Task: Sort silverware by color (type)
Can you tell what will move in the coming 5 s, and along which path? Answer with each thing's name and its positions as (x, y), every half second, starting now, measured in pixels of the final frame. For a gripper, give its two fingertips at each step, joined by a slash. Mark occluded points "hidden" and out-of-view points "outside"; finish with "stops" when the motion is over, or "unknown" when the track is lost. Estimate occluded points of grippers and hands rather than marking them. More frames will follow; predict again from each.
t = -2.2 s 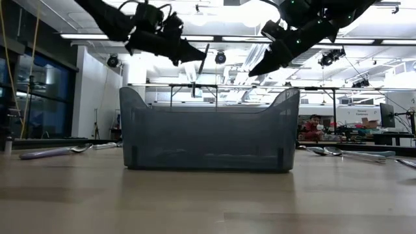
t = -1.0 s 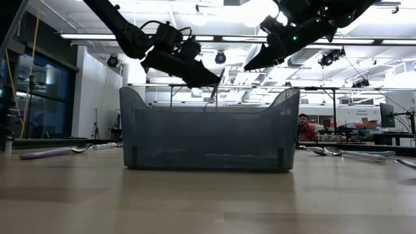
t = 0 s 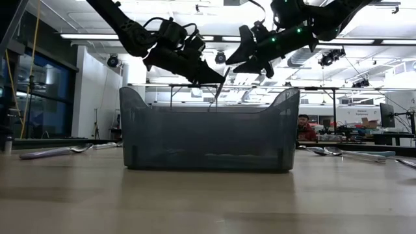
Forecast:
purple-handled spoon: (218, 92) (219, 92) (221, 92) (223, 92) (224, 93) (219, 88) (212, 83) (211, 100) (219, 113) (221, 117) (228, 117)
robot's left gripper: (224, 80)/(225, 80) (226, 81)/(226, 80) (226, 81)/(226, 81) (226, 81)/(227, 80) (226, 81)/(226, 81) (211, 85)/(211, 85) (196, 78)/(196, 78) (193, 79)/(193, 79) stops
robot's right gripper: (226, 63)/(233, 70) (222, 66)/(228, 72) (224, 71)/(226, 73) (223, 71)/(227, 75) (225, 73)/(225, 74) (224, 68)/(224, 69) (218, 46)/(218, 46) (211, 74)/(211, 74) (214, 86)/(213, 86) (218, 90)/(214, 90) (235, 87)/(230, 90)

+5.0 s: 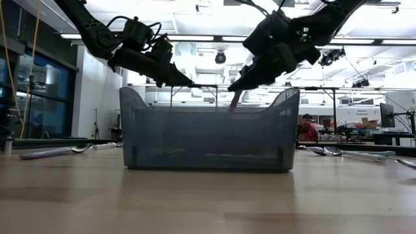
purple-handled spoon: (228, 117) (219, 133) (211, 148) (208, 155) stops
pale-handled utensil: (112, 146) (112, 146) (112, 146) (112, 146) (112, 146) (112, 146) (112, 146) (112, 146) (115, 145) (121, 144) hidden
robot's left gripper: (192, 82)/(192, 82) (192, 83)/(192, 83) (175, 105)/(175, 105) (142, 126)/(143, 126) (142, 126)/(143, 126) (140, 136)/(140, 136) (139, 146)/(138, 148) (146, 135)/(145, 138) (139, 149)/(137, 151) (140, 147)/(139, 148) (159, 113)/(159, 113)
robot's right gripper: (235, 87)/(230, 90) (241, 95)/(240, 97) (256, 88)/(256, 88) (259, 89)/(259, 89) (262, 89)/(262, 89) (263, 90)/(263, 90) (262, 88)/(262, 88) stops

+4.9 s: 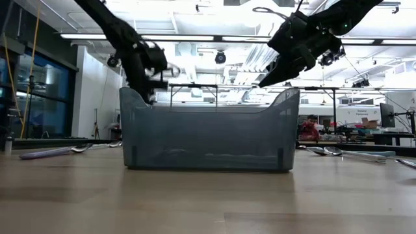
pale-handled utensil: hidden (180, 87) (205, 90) (212, 116) hidden hidden hidden hidden hidden hidden hidden
robot's left gripper: (153, 121)/(153, 122) (199, 71)/(199, 70) (224, 78)/(225, 78) (231, 106)/(231, 106) (229, 118)/(229, 118) (225, 115)/(226, 116) (217, 101)/(217, 101) (197, 86)/(197, 86) (191, 92)/(191, 92) stops
robot's right gripper: (260, 85)/(260, 85) (267, 74)/(267, 74) (271, 65)/(271, 65) (272, 66)/(272, 66) (272, 67)/(272, 67) (273, 71)/(273, 71) (267, 71)/(267, 71) (264, 82)/(264, 82) (304, 95)/(304, 95) (344, 88)/(345, 93) outside

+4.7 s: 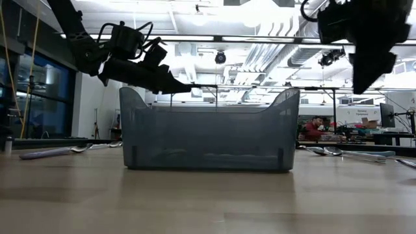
purple-handled spoon: (411, 164) (411, 164) (411, 164) (411, 164) (409, 153) (352, 107) (264, 65) (210, 102) (213, 132) (216, 155) (216, 155)
robot's left gripper: (191, 89)/(191, 89) (191, 89)/(191, 89) (191, 89)/(191, 89) (191, 89)/(191, 89) (191, 91)/(191, 91) (177, 99)/(177, 99) stops
robot's right gripper: (358, 83)/(358, 91) outside outside outside outside (384, 81)/(383, 81) (226, 60)/(226, 60) (194, 105)/(194, 105) (196, 125)/(196, 126) (195, 94)/(195, 96) (258, 91)/(258, 91)

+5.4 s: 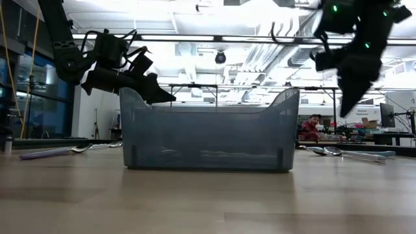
teal-handled spoon: (352, 152) (352, 152) (353, 152) (340, 142) (307, 118) (256, 114) hidden hidden hidden hidden hidden
pale green-handled spoon: (355, 155) (355, 155) (355, 155) (352, 154) (345, 154) stops
robot's left gripper: (176, 99)/(176, 99) (178, 98)/(178, 98) (179, 98)/(179, 98) (179, 98)/(179, 98) (179, 98)/(179, 98) (179, 98)/(179, 98) (179, 98)/(179, 98) (179, 98)/(179, 98) (179, 98)/(179, 98) (182, 94)/(182, 94) (184, 95)/(184, 95)
robot's right gripper: (343, 117)/(343, 117) (350, 139)/(350, 139) (362, 157)/(362, 156) (360, 157)/(361, 157) (332, 132)/(332, 132) (251, 106)/(251, 106) (223, 122)/(223, 122) (225, 132)/(225, 132) (220, 118)/(220, 118) (237, 95)/(237, 95) (279, 104)/(279, 104)

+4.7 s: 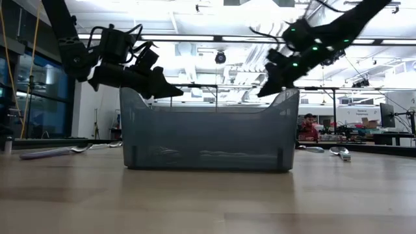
grey-handled spoon: (109, 146) (109, 146) (109, 146) (109, 146) (109, 146) (109, 146) (109, 146) (109, 146) (133, 117) (178, 74) (212, 63)
robot's left gripper: (184, 93)/(184, 93) (183, 96)/(183, 96) (182, 103)/(182, 103) (164, 124)/(166, 124) (119, 131)/(123, 131) (105, 131)/(112, 132) (103, 138)/(112, 140) (109, 147)/(110, 147) (124, 123)/(125, 123) (189, 60)/(189, 60) (221, 61)/(221, 61)
robot's right gripper: (257, 96)/(257, 96) (287, 114)/(287, 114) (295, 126)/(296, 126) (283, 110)/(283, 110) (285, 96)/(285, 96) (284, 94)/(284, 94) (283, 92)/(283, 92) (283, 92)/(284, 92) (283, 92)/(284, 92) (284, 92)/(284, 92) (284, 96)/(284, 96)

